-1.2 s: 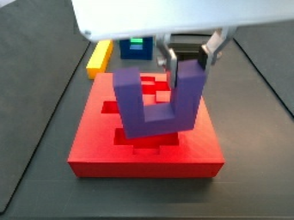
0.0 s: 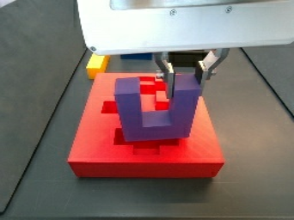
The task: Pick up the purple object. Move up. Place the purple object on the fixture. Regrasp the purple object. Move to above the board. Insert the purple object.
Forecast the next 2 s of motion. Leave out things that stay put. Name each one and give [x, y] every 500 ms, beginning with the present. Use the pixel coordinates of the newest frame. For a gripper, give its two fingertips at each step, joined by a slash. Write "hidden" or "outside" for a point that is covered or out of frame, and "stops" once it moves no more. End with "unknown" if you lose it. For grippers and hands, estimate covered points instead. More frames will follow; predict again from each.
purple U-shaped block: [157, 108] [153, 113] [145, 117] [145, 124] [148, 133]
gripper: [196, 90]/[168, 92] [192, 96]/[164, 97] [184, 101]/[157, 102] [182, 113]/[156, 113] [183, 122]/[159, 122]

